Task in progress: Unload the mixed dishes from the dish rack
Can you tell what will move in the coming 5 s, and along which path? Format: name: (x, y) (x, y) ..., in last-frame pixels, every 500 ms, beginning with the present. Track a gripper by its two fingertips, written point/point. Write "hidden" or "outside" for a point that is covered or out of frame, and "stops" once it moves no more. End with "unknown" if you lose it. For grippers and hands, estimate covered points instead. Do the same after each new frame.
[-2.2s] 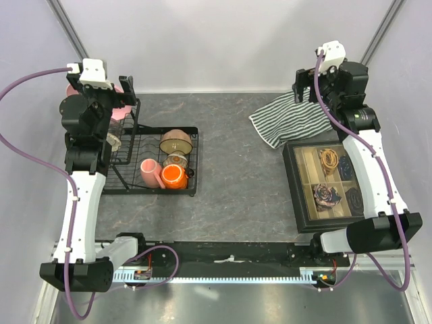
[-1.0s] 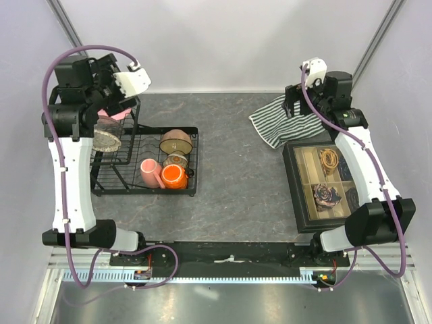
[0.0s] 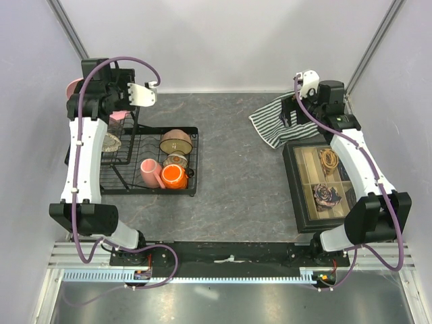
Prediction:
pink plate: (99, 101) (98, 101) (97, 102) (100, 95) (105, 85) (118, 68) (153, 70) (193, 95) (208, 105) (211, 108) (212, 114)
robot's left gripper: (112, 74)/(115, 97) (111, 81)/(112, 94) (110, 84)/(110, 91) (109, 76)/(109, 76) (106, 68)/(106, 68) (99, 44)/(99, 44) (122, 52)/(122, 52) (173, 85)/(173, 85) (188, 88)/(188, 88) (190, 92)/(190, 92) (187, 92)/(195, 100)
robot's right gripper: (280, 116)/(302, 107) (279, 119)/(300, 111) (279, 120)/(300, 112) (279, 122)/(300, 113) (279, 123)/(300, 115) (279, 123)/(300, 115) (281, 120)/(302, 113) (274, 106)/(290, 95) (242, 116)/(252, 101) (233, 109)/(238, 103) (237, 105)/(237, 105)

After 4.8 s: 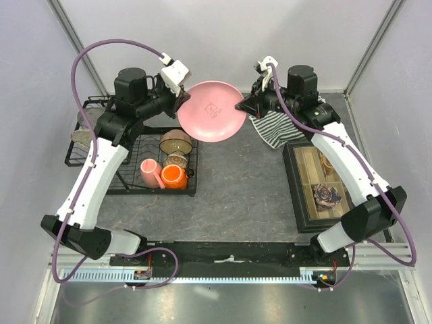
pink plate: (211, 111) (213, 116) (224, 113) (229, 114) (230, 121) (231, 128) stops
robot's left gripper: (190, 95)/(190, 95) (176, 80)/(194, 96) (148, 62)/(176, 75) (148, 80)/(174, 92) (150, 104)/(174, 117) (152, 112)/(175, 125) (152, 115)/(175, 128) (153, 117)/(175, 131) (151, 116)/(173, 130) (136, 88)/(160, 103) (114, 79)/(128, 105)
robot's right gripper: (236, 105)/(237, 105) (237, 106)/(237, 106) (246, 107)/(246, 107) (253, 116)/(254, 116) (251, 120)/(251, 120) (250, 125)/(250, 125) (249, 129)/(252, 128) (250, 132)/(255, 130) (251, 132)/(260, 129) (254, 120)/(265, 115) (255, 130)/(267, 124)

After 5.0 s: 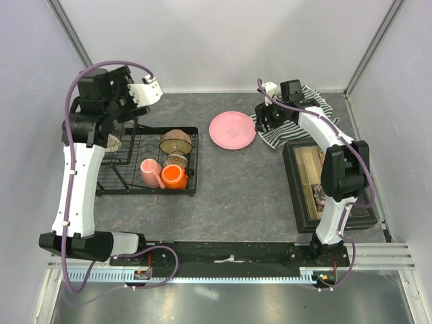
clear glass plate: (101, 121) hidden (101, 121) (101, 121) (101, 121) (101, 119) (104, 110) (118, 94) (147, 96) (178, 105) (190, 113)
robot's left gripper: (115, 78)/(129, 103) (112, 94)/(115, 121) (112, 95)/(111, 117) (109, 102)/(107, 113) (107, 109)/(107, 111) (106, 107)/(106, 109) (104, 95)/(104, 97) (105, 76)/(106, 78) (142, 86)/(143, 88) (168, 97)/(169, 98) (175, 100)/(176, 102)
robot's right gripper: (256, 129)/(267, 123) (254, 134)/(265, 128) (253, 137)/(264, 131) (254, 137)/(265, 131) (255, 137)/(266, 131) (255, 137)/(266, 132) (256, 138)/(267, 132) (255, 136)/(266, 130) (227, 103)/(239, 90) (208, 107)/(218, 94) (200, 110)/(204, 104)

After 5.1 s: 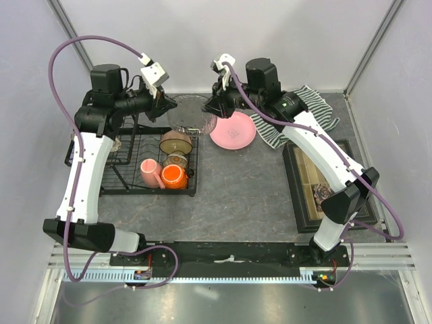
clear glass plate: (192, 115) (197, 113) (228, 110) (233, 124) (233, 126) stops
robot's left gripper: (176, 103)/(177, 104) (162, 92)/(180, 113) (153, 91)/(174, 113) (155, 97)/(175, 118) (155, 101)/(175, 122) (156, 104)/(175, 124) (156, 106)/(175, 126) (149, 103)/(170, 124) (124, 99)/(142, 124) (104, 109)/(110, 138) (107, 115)/(106, 143)
robot's right gripper: (202, 108)/(204, 106) (208, 106)/(210, 104) (240, 105)/(242, 104) (239, 121)/(240, 121) (242, 121)/(244, 121) (241, 124)/(243, 124) (240, 124)/(247, 125) (242, 123)/(252, 122) (247, 117)/(257, 114) (247, 125)/(258, 121) (247, 128)/(258, 124)

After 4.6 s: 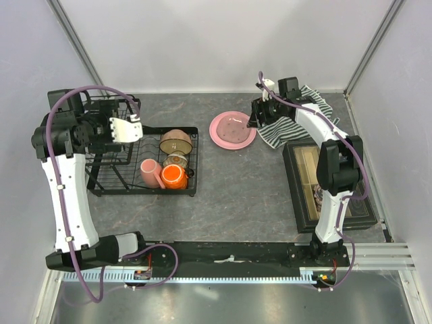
speckled beige plate: hidden hidden (96, 140) (96, 140) (96, 139) (97, 138) hidden (129, 113) (153, 113) (164, 108) (175, 117)
robot's left gripper: (103, 110)/(108, 139) (109, 116)/(107, 143) (111, 119)/(108, 143) (107, 127)/(105, 140) (105, 133)/(104, 139) (100, 125)/(100, 130) (103, 104)/(102, 110) (125, 103)/(127, 108) (145, 105)/(148, 108) (152, 97)/(154, 99) (166, 108)/(168, 110)
robot's right gripper: (247, 126)/(258, 121) (247, 128)/(258, 124) (247, 130)/(257, 125) (249, 130)/(259, 127) (249, 131)/(259, 127) (250, 131)/(259, 128) (249, 131)/(258, 128) (244, 117)/(255, 110) (216, 116)/(223, 101) (192, 130)/(199, 116) (186, 127)/(190, 117)

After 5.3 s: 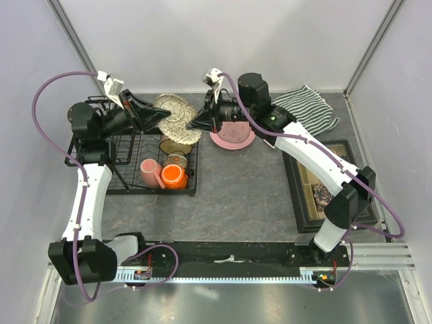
speckled beige plate: (178, 119) (185, 119) (221, 102) (230, 113) (235, 120) (234, 123) (234, 126) stops
robot's left gripper: (169, 110)/(171, 112) (165, 103)/(174, 116) (153, 99)/(166, 111) (152, 103)/(166, 117) (154, 106)/(167, 120) (155, 109)/(168, 123) (155, 110)/(168, 124) (155, 110)/(168, 125) (156, 113)/(169, 127) (149, 110)/(166, 125) (147, 109)/(165, 128)
robot's right gripper: (188, 125)/(188, 125) (194, 126)/(194, 125) (230, 109)/(231, 108) (239, 121)/(239, 121) (241, 126)/(241, 126) (240, 127)/(240, 127) (239, 131)/(240, 132) (238, 130)/(243, 132) (240, 128)/(248, 128) (241, 126)/(250, 124) (243, 121)/(255, 115)

